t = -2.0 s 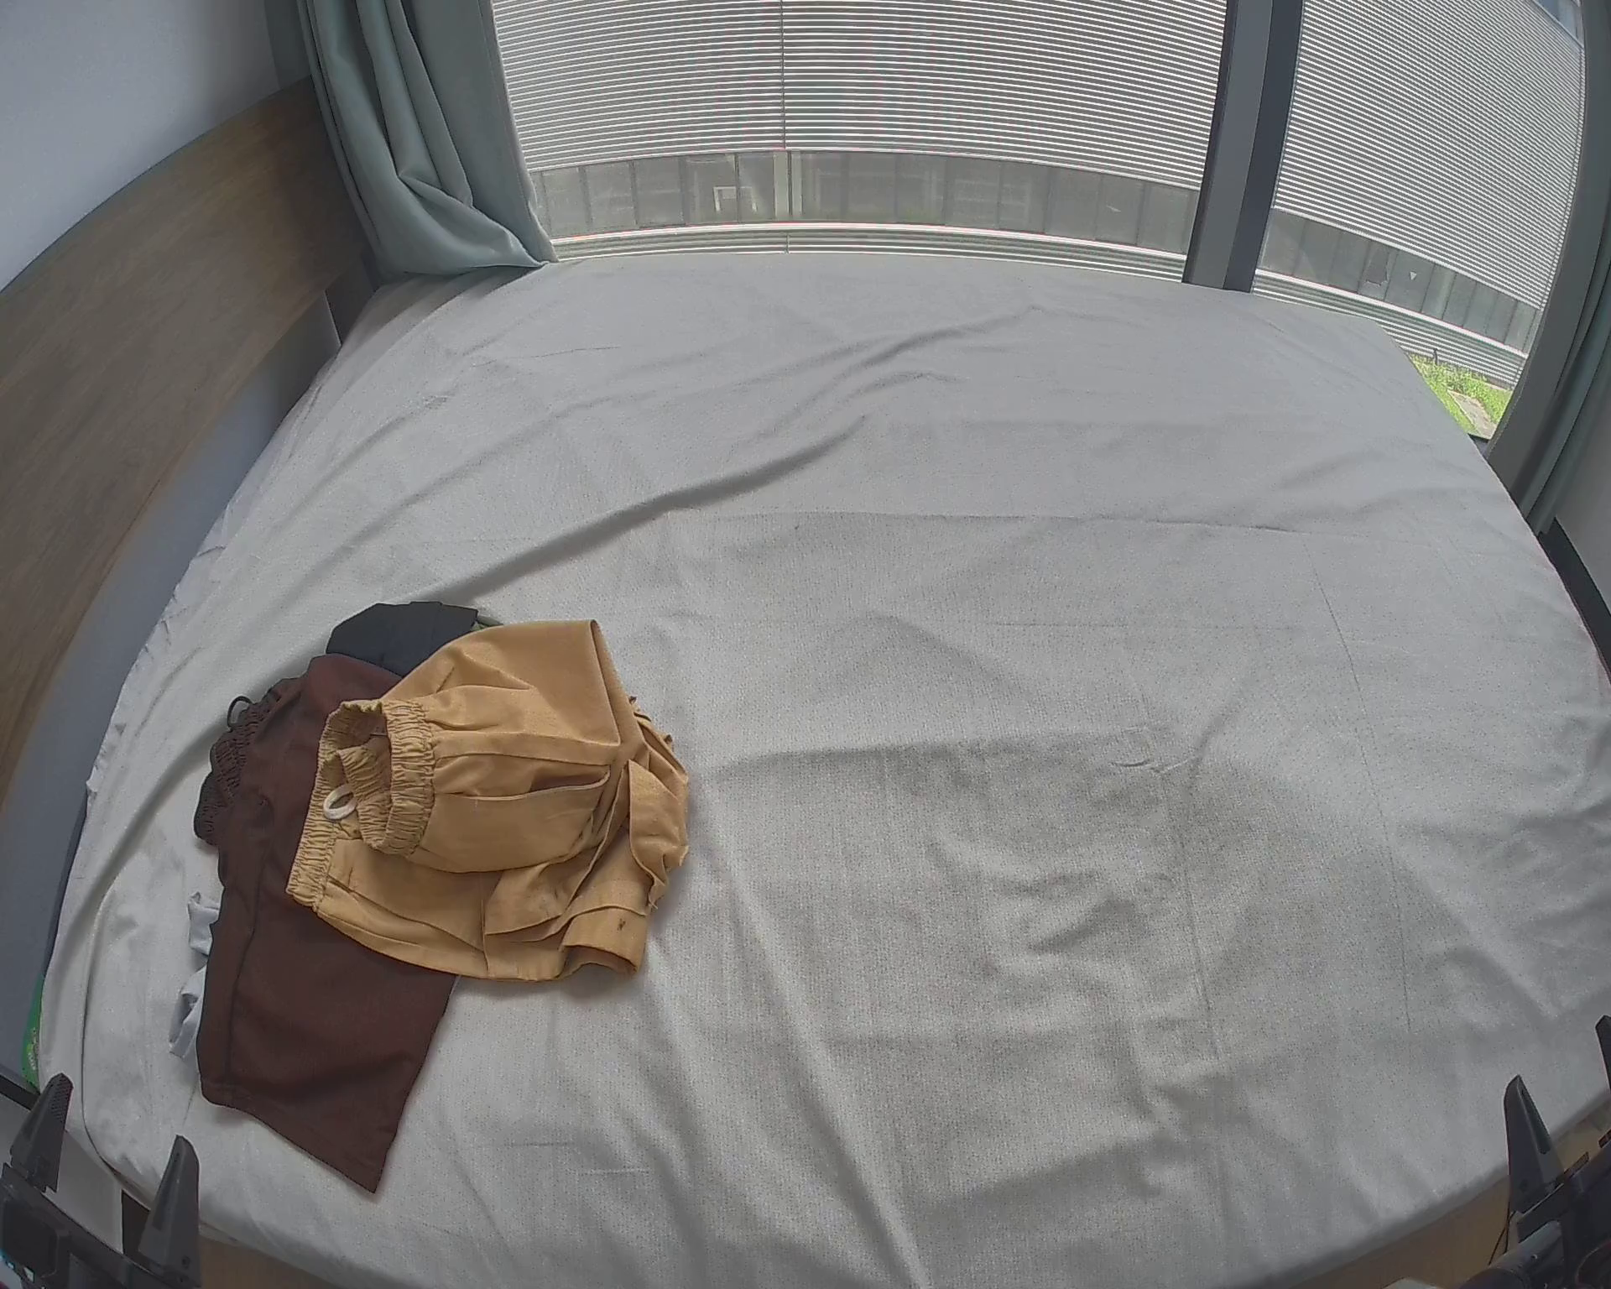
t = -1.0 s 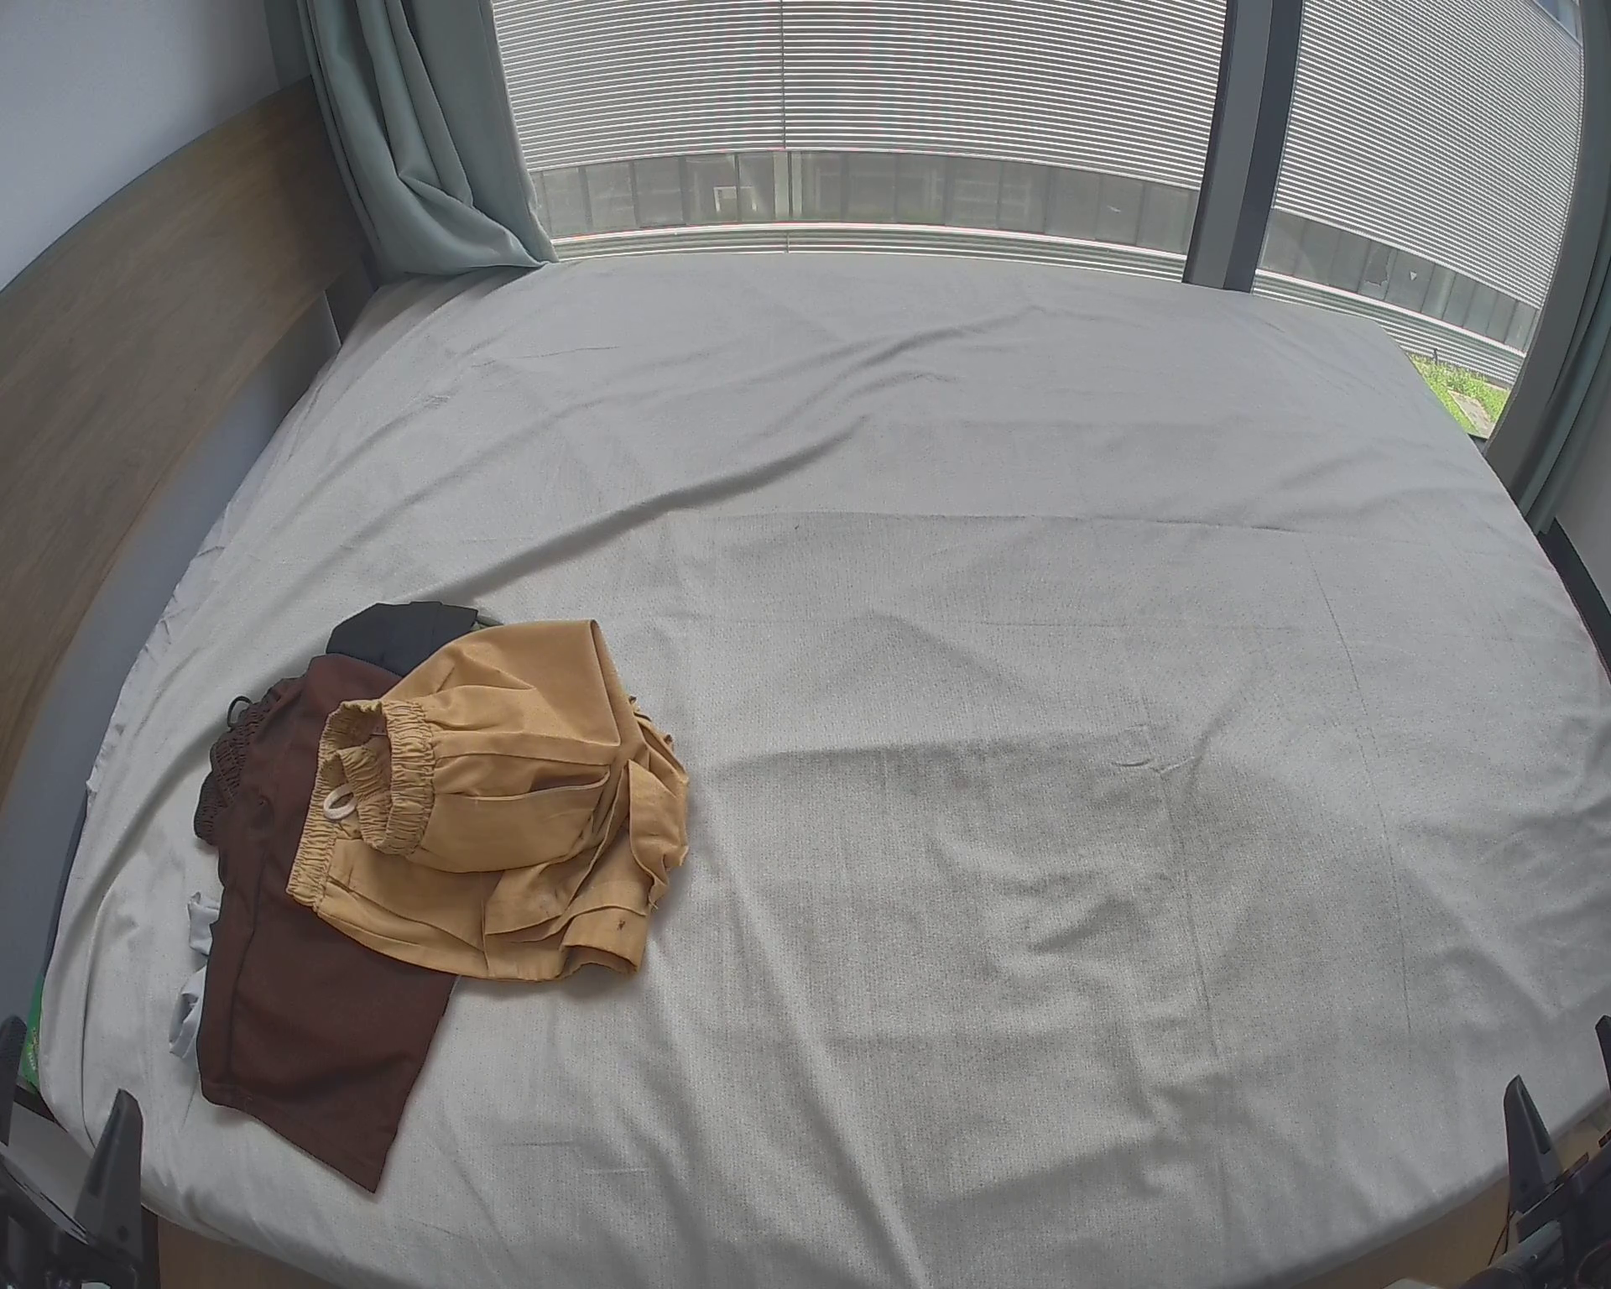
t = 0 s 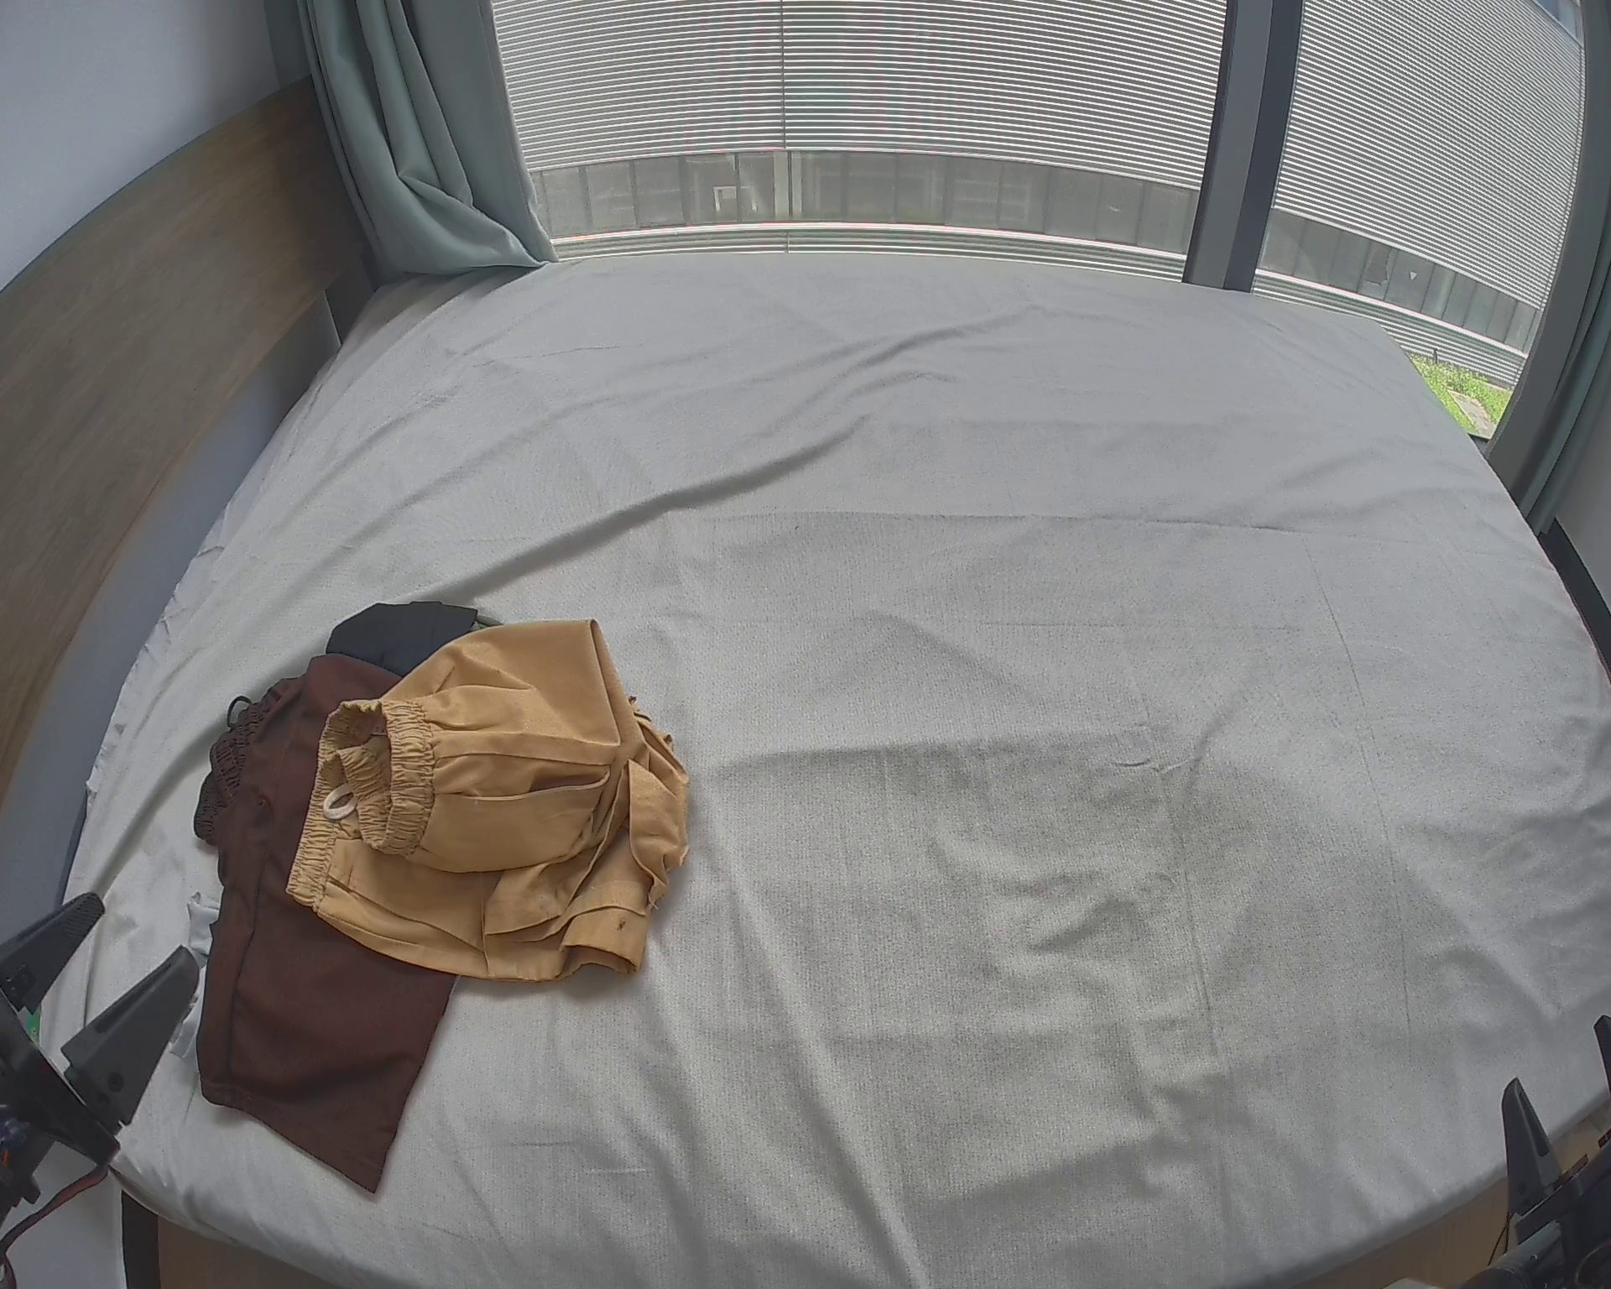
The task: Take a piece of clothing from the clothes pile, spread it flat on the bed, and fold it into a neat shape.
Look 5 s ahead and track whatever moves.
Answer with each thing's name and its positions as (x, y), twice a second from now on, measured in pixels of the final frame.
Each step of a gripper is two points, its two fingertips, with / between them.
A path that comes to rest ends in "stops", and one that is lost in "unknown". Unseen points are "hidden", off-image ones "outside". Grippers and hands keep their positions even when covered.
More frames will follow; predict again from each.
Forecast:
robot's left gripper: (101, 903)/(188, 960) (151, 871)/(237, 906) (189, 814)/(270, 828) (232, 801)/(319, 807) (265, 770)/(355, 774) (305, 765)/(393, 767) (345, 768)/(430, 768) (384, 768)/(469, 770) (429, 777)/(515, 783) (446, 775)/(531, 783) (481, 786)/(486, 786)

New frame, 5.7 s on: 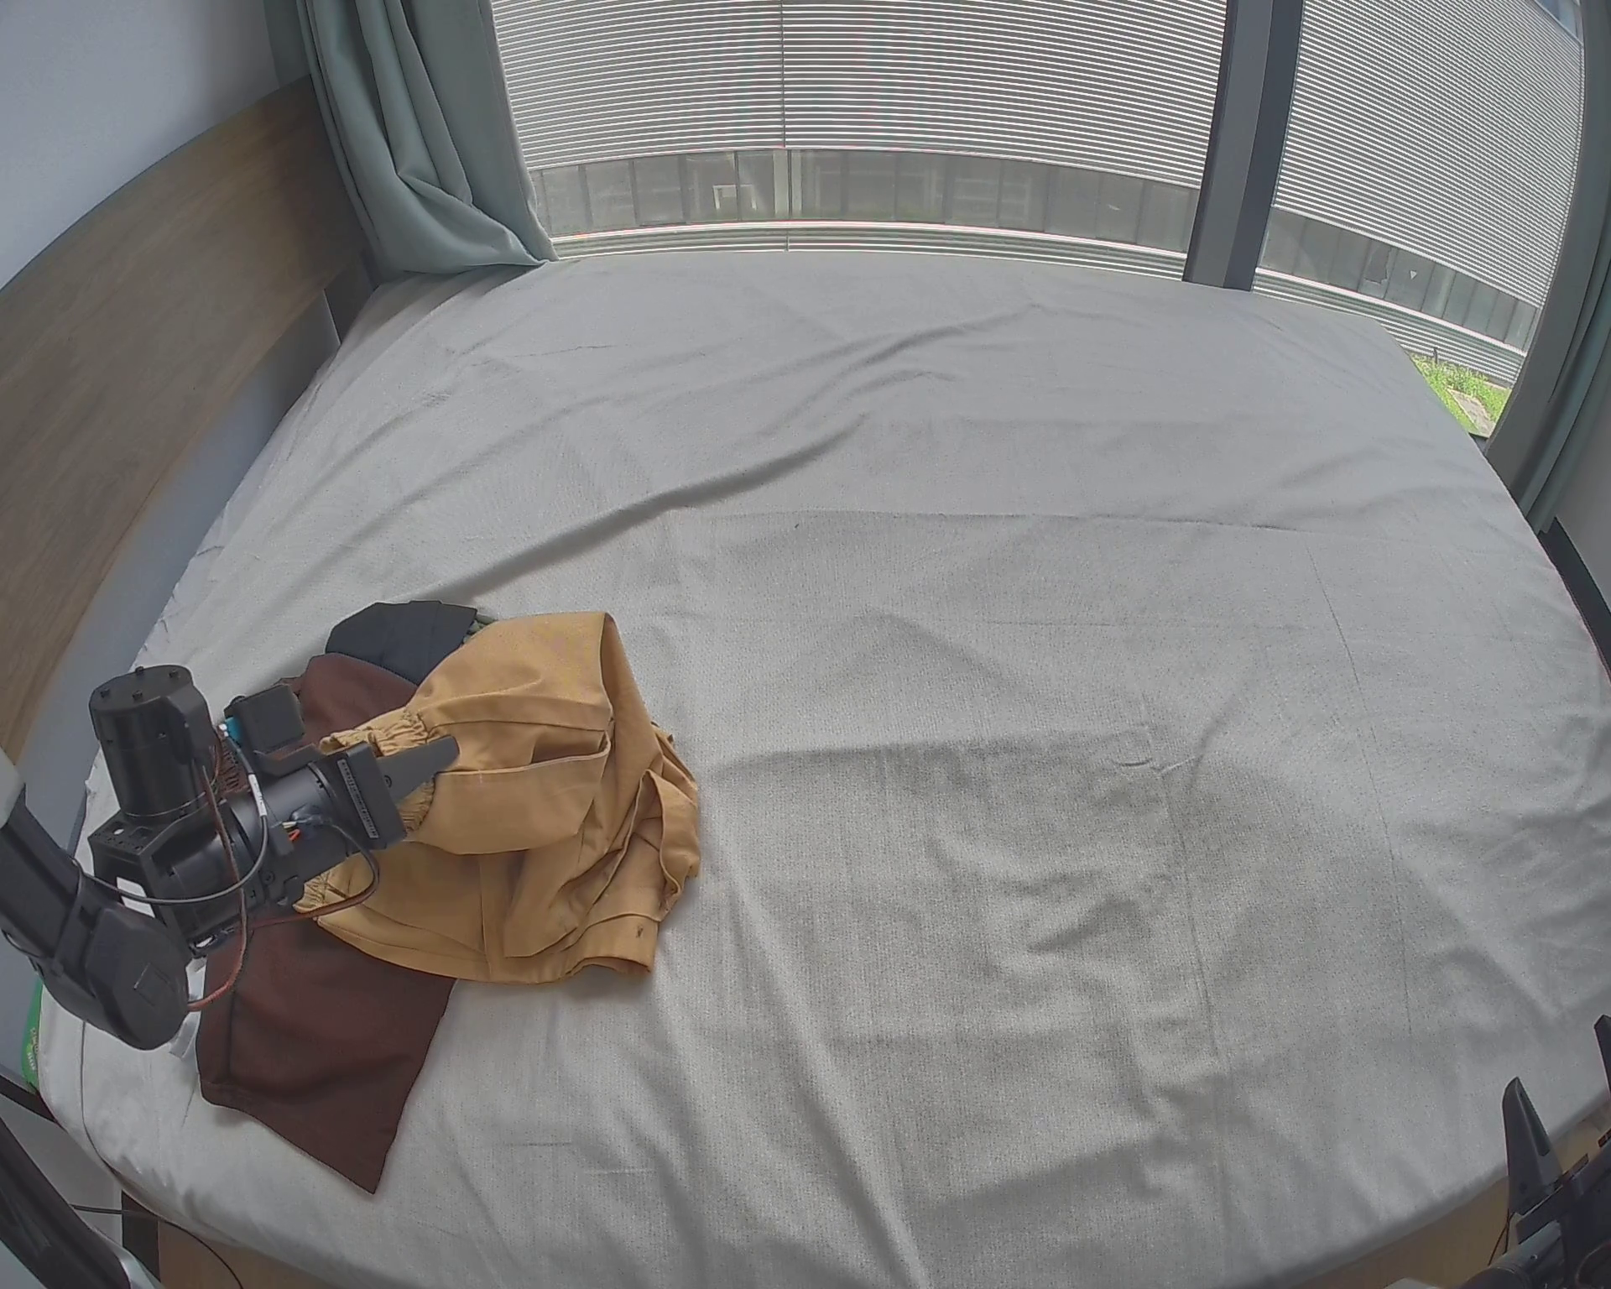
tan drawstring shorts: (506, 808) (505, 805) (504, 801) (514, 794) (528, 786) (541, 777) (637, 790) (752, 808) (868, 826) (1083, 836) (1167, 829)
robot's left gripper: (451, 751)/(456, 750) (434, 727)/(438, 725) (407, 683)/(411, 680) (413, 658)/(415, 653) (396, 576)/(397, 569) (461, 514)/(461, 504) (567, 474)/(566, 463) (772, 483)/(771, 472) (1066, 556)/(1068, 546) (1326, 502)/(1329, 491) (1306, 325)/(1307, 310)

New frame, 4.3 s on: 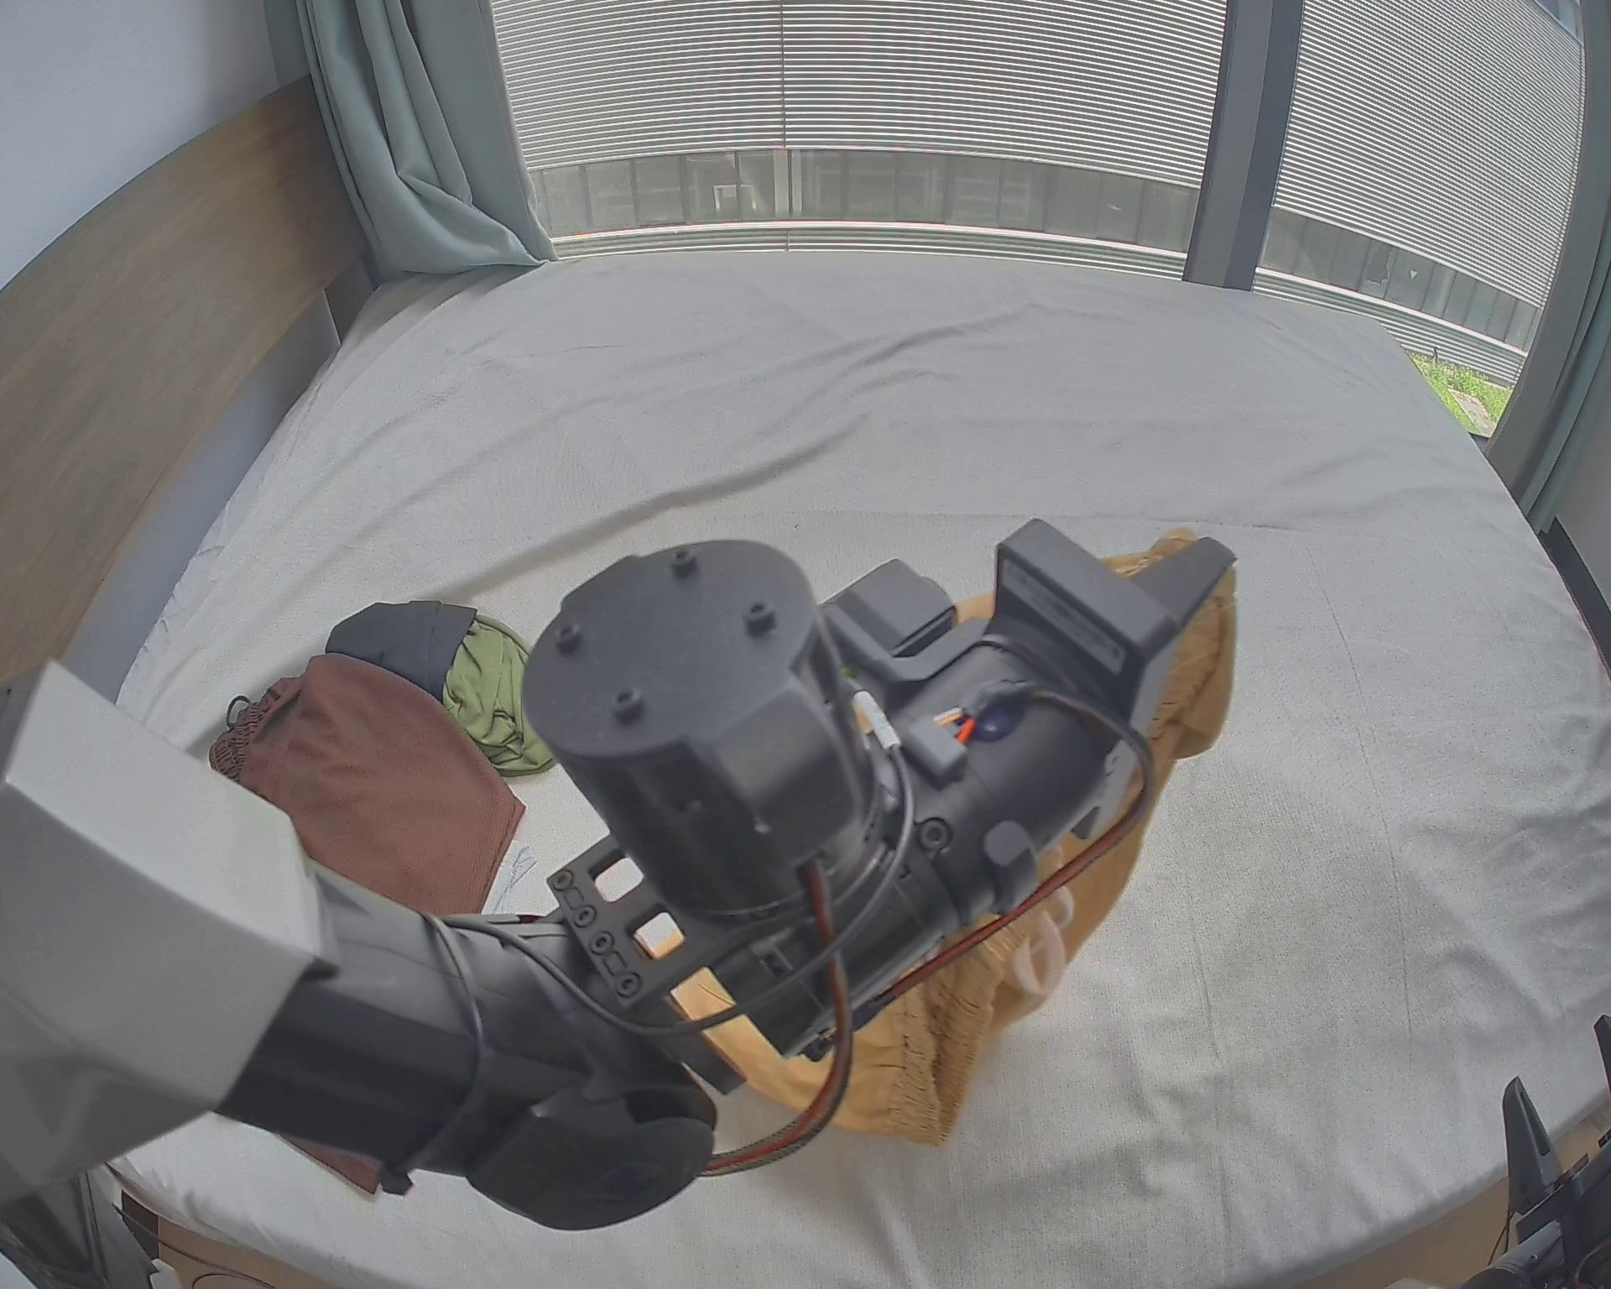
tan drawstring shorts: (977, 846) (1244, 821) (1052, 841) (941, 877) (879, 894) (853, 902) (842, 915) stops
robot's left gripper: (1218, 564)/(1222, 553) (1387, 344)/(1389, 329) (1123, 516)/(1126, 503) (823, 679)/(825, 674) (690, 729)/(693, 726) (599, 721)/(603, 717) (579, 765)/(583, 762) (590, 784)/(594, 782) (591, 789)/(596, 787) (594, 792)/(599, 790) (611, 789)/(615, 787)
robot's right gripper: (1516, 1080)/(1600, 1020) (1516, 1080)/(1600, 1020) (1515, 1080)/(1600, 1020) (1515, 1080)/(1600, 1020) (1516, 1080)/(1601, 1020) (1515, 1080)/(1601, 1020) (1514, 1081)/(1600, 1020) (1510, 1086)/(1598, 1019) (1587, 976)/outside (1478, 991)/(1525, 921) (1394, 1029)/(1417, 925)

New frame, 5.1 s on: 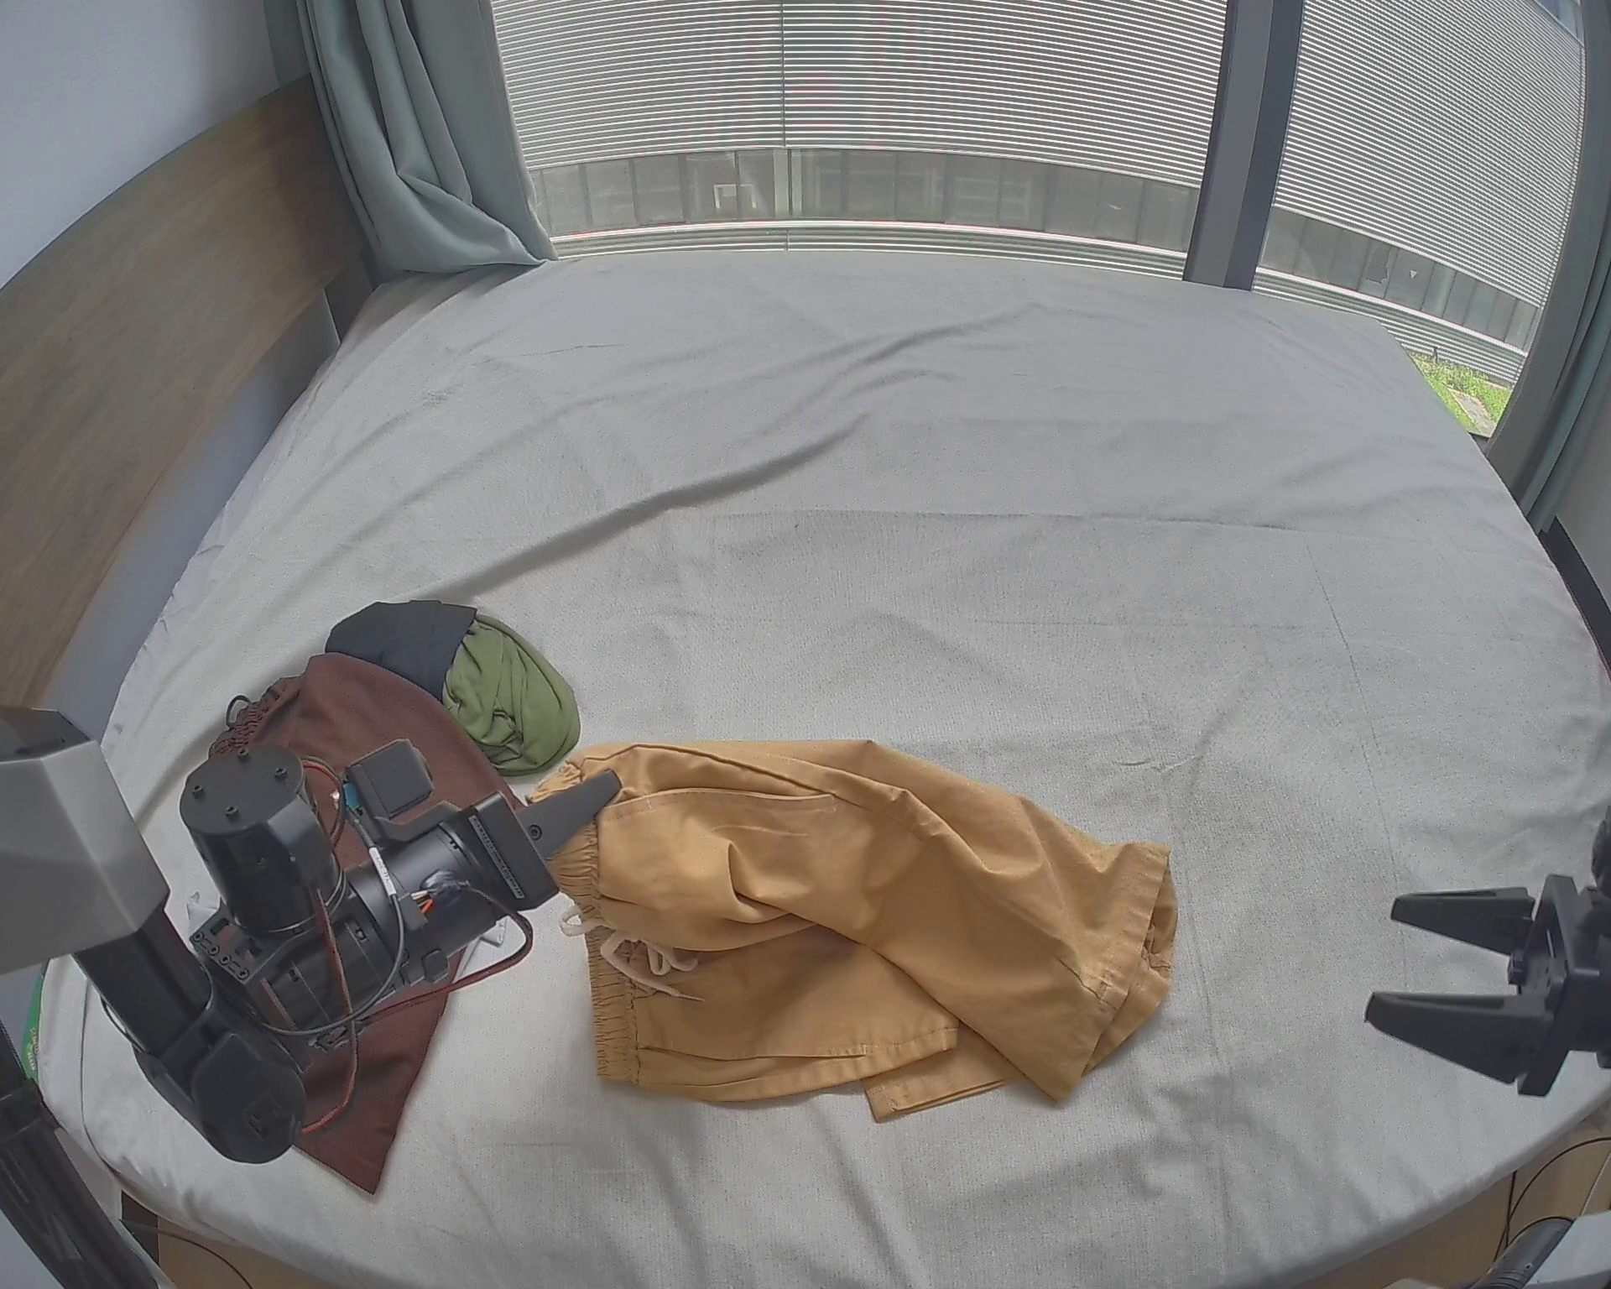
robot's left gripper: (609, 787)/(614, 785) (584, 779)/(589, 777) (581, 776)/(585, 774) (573, 773)/(577, 771) (575, 782)/(579, 779) (576, 784)/(580, 782) (576, 784)/(580, 782) (576, 784)/(580, 782) (577, 786)/(581, 784) (579, 789)/(583, 787) (576, 799)/(580, 796)
robot's right gripper: (1376, 1002)/(1400, 904) (1270, 915)/(1300, 873) (1206, 927)/(1248, 897) (1167, 938)/(1211, 927) (1128, 955)/(1175, 942) (1099, 1005)/(1150, 1000) (1077, 1001)/(1129, 1000) (1049, 999)/(1101, 998) (1066, 975)/(1094, 973) (1126, 924)/(1128, 924) (1197, 866)/(1198, 866)

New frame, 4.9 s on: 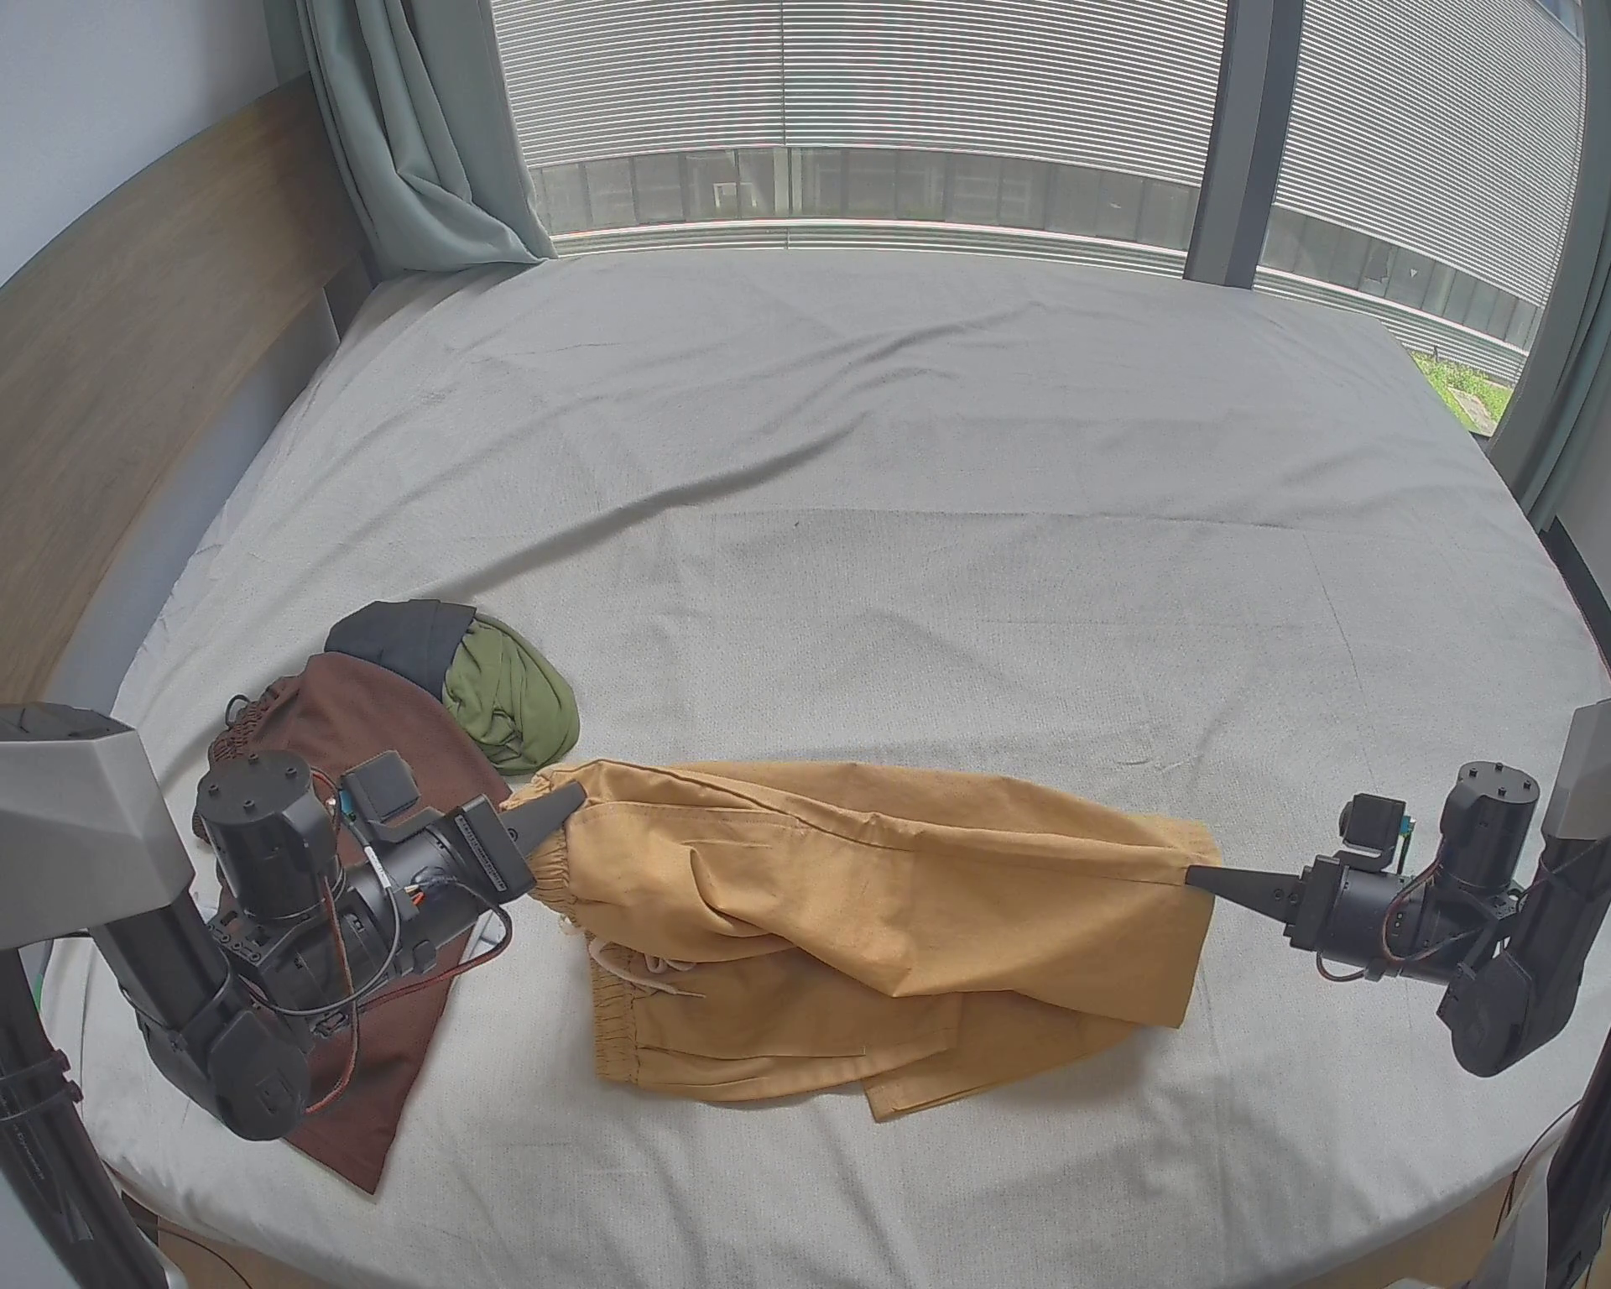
tan drawstring shorts: (853, 921) (850, 923) (848, 923) (848, 921) (848, 918) (844, 902) (843, 883) (840, 874) (841, 862) (848, 844) (855, 834)
robot's left gripper: (576, 798)/(580, 795) (577, 799)/(581, 797) (575, 795)/(580, 793) (576, 792)/(580, 790) (576, 790)/(580, 787) (572, 744)/(576, 742) (558, 704)/(562, 703) (514, 704)/(518, 705) (501, 692)/(505, 693) (493, 691)/(498, 692) (482, 690)/(486, 691)
robot's right gripper: (1191, 871)/(1192, 872) (1158, 889)/(1169, 891) (1102, 906)/(1129, 905) (1075, 908)/(1104, 903) (1097, 899)/(1098, 899) (1121, 858)/(1122, 857) (1147, 795)/(1148, 794) (1158, 767)/(1159, 766) (1180, 725)/(1182, 724) (1213, 681)/(1213, 680) (1240, 654)/(1241, 653)

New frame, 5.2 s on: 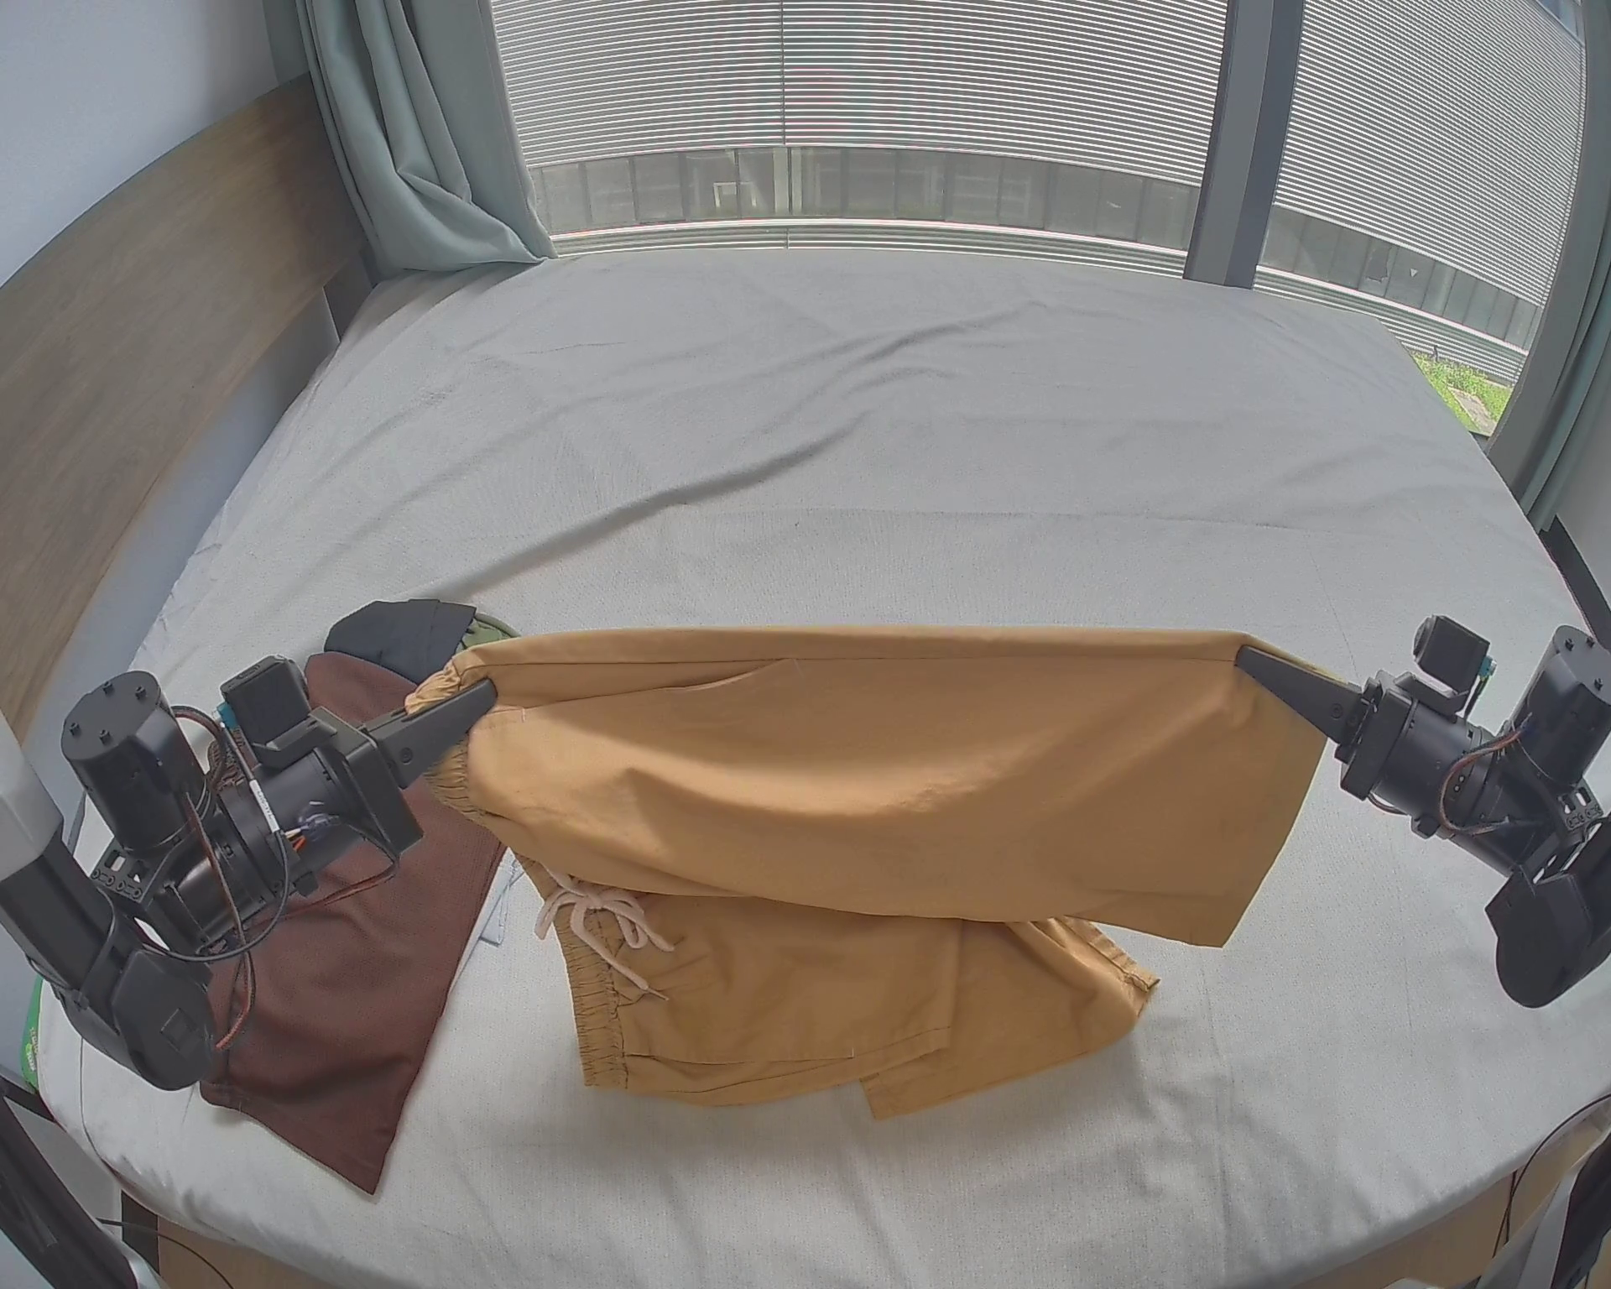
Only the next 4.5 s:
robot's left gripper: (481, 690)/(485, 691) (475, 688)/(480, 689) (486, 676)/(490, 677) (494, 660)/(499, 660) (508, 643)/(512, 642) (528, 627)/(533, 626) (547, 620)/(551, 618) (555, 612)/(559, 610) (546, 633)/(590, 602) (540, 706)/(601, 663)
robot's right gripper: (1247, 650)/(1248, 649) (1253, 649)/(1254, 649) (1242, 632)/(1244, 632) (1222, 591)/(1223, 591) (1197, 586)/(1199, 586) (1166, 567)/(1168, 566) (1144, 564)/(1146, 564) (1130, 561)/(1131, 561) (1115, 562)/(1135, 558) (1121, 649)/(1158, 645)

